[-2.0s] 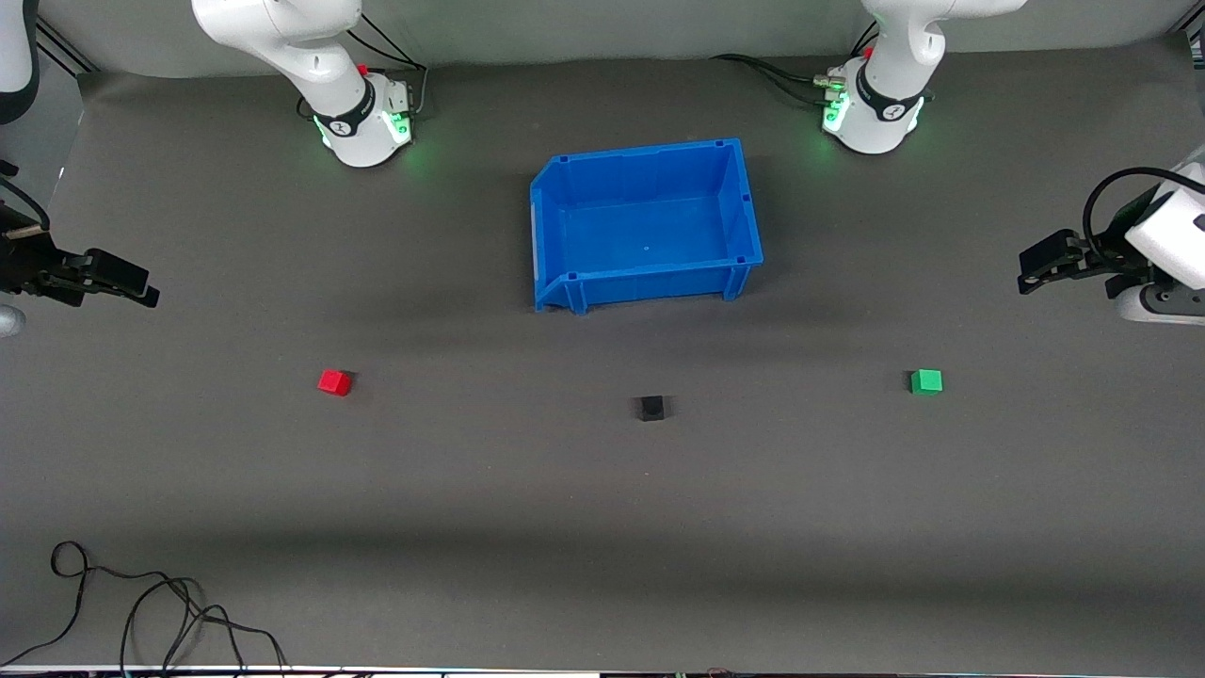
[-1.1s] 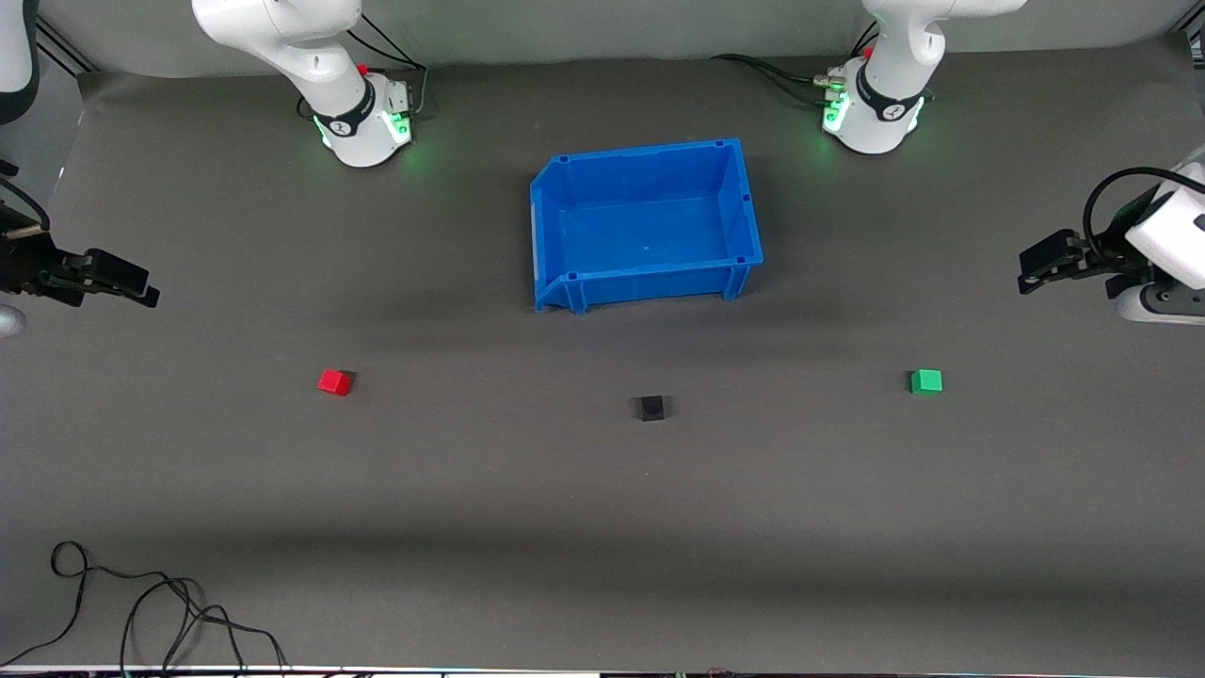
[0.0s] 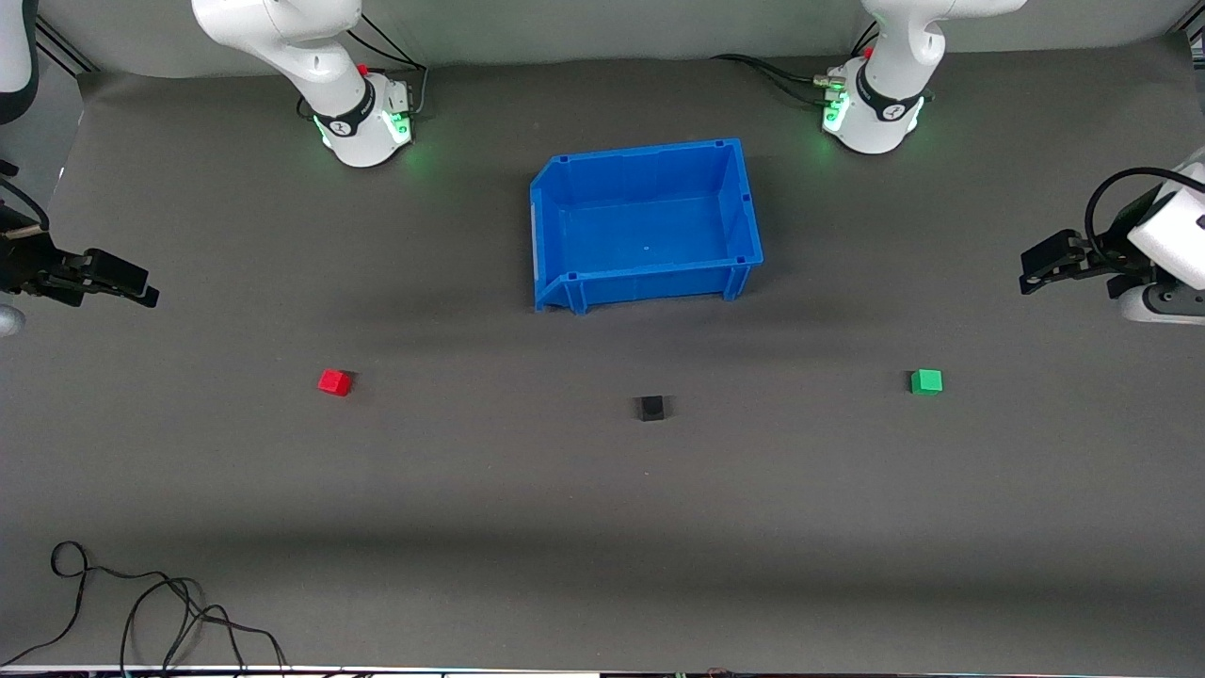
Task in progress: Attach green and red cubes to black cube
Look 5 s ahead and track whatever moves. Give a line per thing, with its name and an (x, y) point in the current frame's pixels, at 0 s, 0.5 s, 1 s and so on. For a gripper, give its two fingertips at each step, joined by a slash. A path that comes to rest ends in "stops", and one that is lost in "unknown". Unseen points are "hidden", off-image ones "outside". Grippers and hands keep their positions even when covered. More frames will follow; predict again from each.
robot's left gripper: (1026, 287)/(1107, 290) (1048, 292)/(1117, 268) (1078, 311)/(1103, 251) (1077, 335)/(1073, 268) (1023, 366)/(1011, 306) (985, 384)/(976, 331) (962, 395)/(951, 346) (942, 398)/(931, 352) (938, 397)/(928, 353) (932, 387)/(928, 369) (948, 402)/(942, 383)
robot's right gripper: (85, 300)/(154, 301) (85, 300)/(154, 301) (84, 300)/(153, 301) (111, 298)/(175, 306) (186, 332)/(240, 341) (253, 358)/(301, 369) (297, 375)/(340, 389) (304, 386)/(345, 400) stops

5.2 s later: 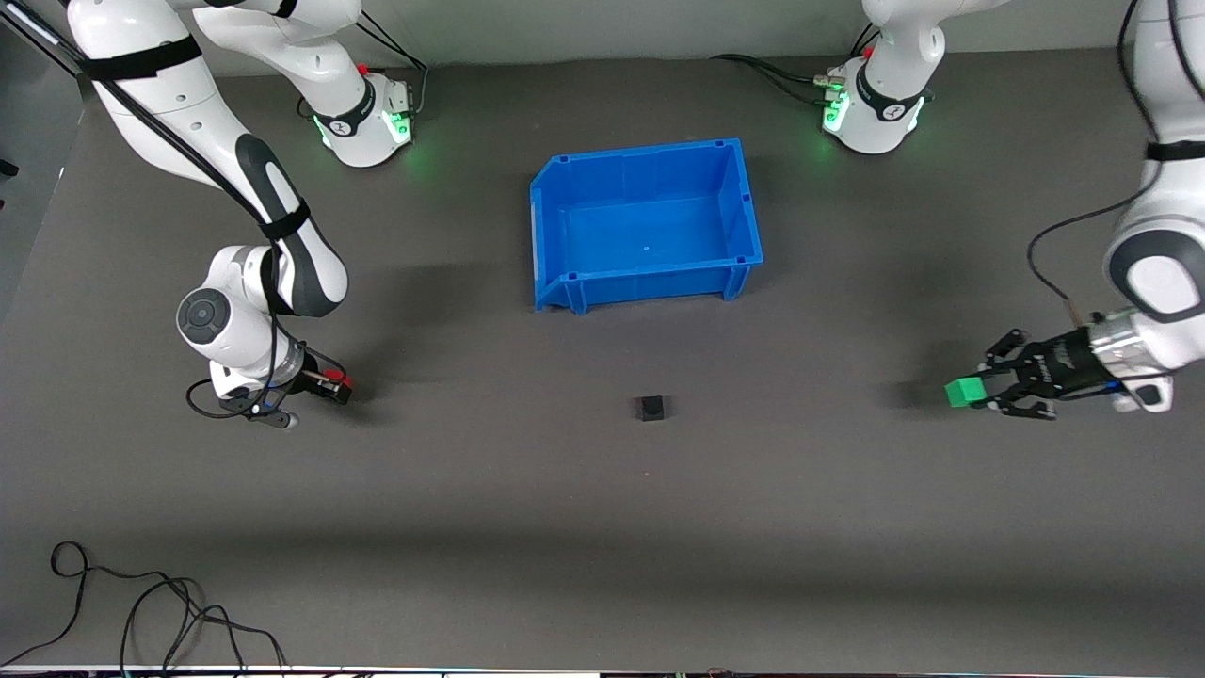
red cube: (335, 382) (335, 382) (335, 382) (336, 384) (342, 394) (404, 409) (472, 425) (528, 419) (564, 405) (587, 402) (607, 403)
green cube: (966, 392) (961, 407) (906, 420) (880, 429) (877, 437) (833, 437) (771, 430) (721, 417) (699, 412) (692, 409) (689, 407)
robot's left gripper: (974, 405)/(968, 384) (974, 420)/(968, 397) (907, 435)/(903, 413) (891, 440)/(887, 418) (885, 450)/(881, 429) (844, 453)/(841, 432) (778, 441)/(776, 420) (724, 429)/(723, 409) (702, 425)/(701, 406) stops
robot's right gripper: (313, 390)/(343, 400) (318, 392)/(348, 401) (324, 397)/(342, 402) (325, 399)/(342, 405) (333, 400)/(345, 412) (394, 406)/(400, 425) (464, 425)/(465, 446) (522, 417)/(522, 439) (552, 398)/(552, 419) (573, 398)/(571, 419) (597, 395)/(596, 415)

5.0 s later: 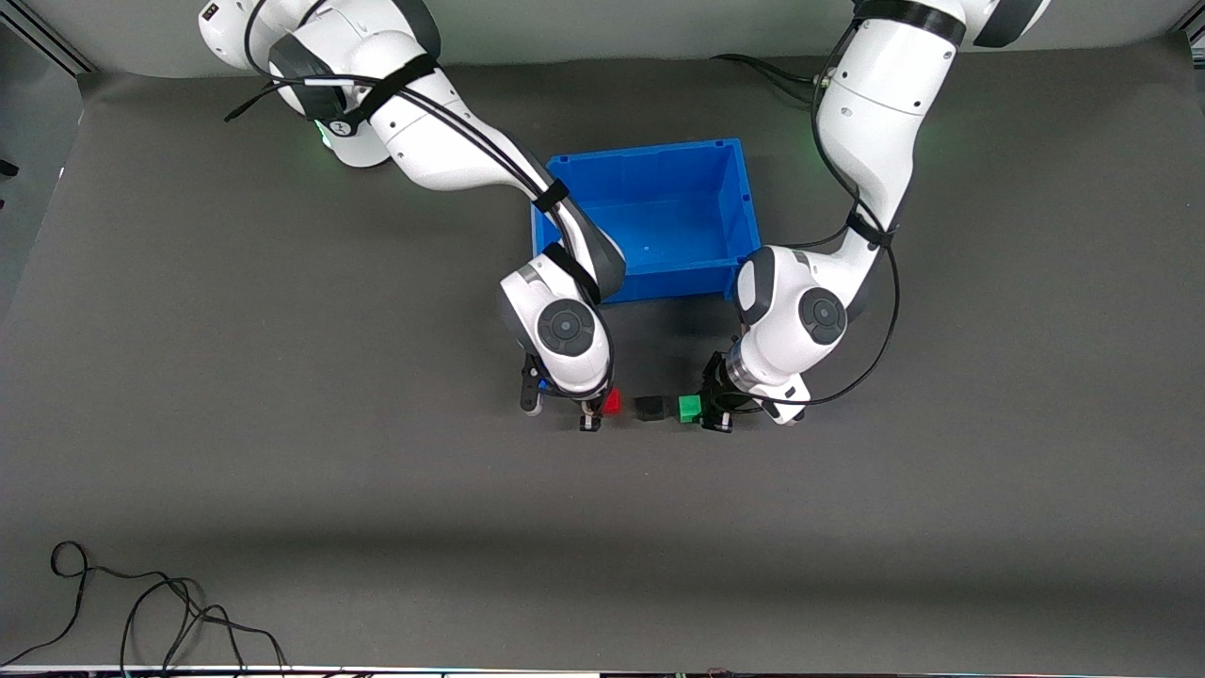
green cube: (689, 407) (678, 403) (669, 402) (661, 404) (661, 413) stops
robot's left gripper: (695, 420)/(695, 401) (684, 416)/(684, 397) (674, 413)/(674, 395) (667, 414)/(667, 396) (679, 435)/(678, 389) (762, 456)/(762, 406) (915, 397)/(939, 349) (1027, 318)/(1085, 294) (1072, 264)/(1149, 256) (1030, 253)/(1111, 253) (1034, 254)/(1118, 257)
robot's right gripper: (598, 395)/(596, 415) (606, 397)/(604, 417) (610, 402)/(608, 422) (610, 402)/(607, 422) (610, 402)/(607, 433) (601, 413)/(599, 462) (533, 399)/(548, 454) (365, 348)/(402, 400) (222, 293)/(274, 330) (67, 266)/(125, 281) (91, 275)/(156, 286)

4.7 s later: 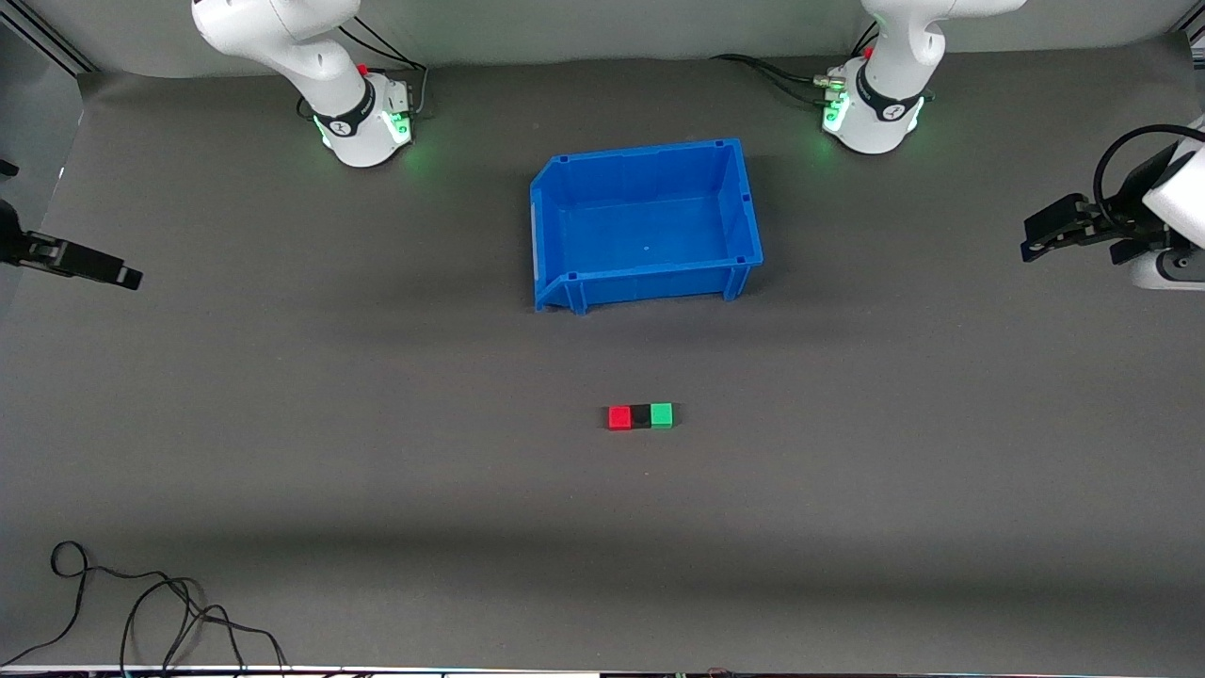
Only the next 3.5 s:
robot's right gripper: (75, 268)/(137, 282) (93, 275)/(159, 286) (95, 281)/(160, 291) (94, 279)/(159, 287) (90, 290)/(160, 298) (85, 296)/(155, 304) (91, 296)/(162, 304) (98, 298)/(168, 305)

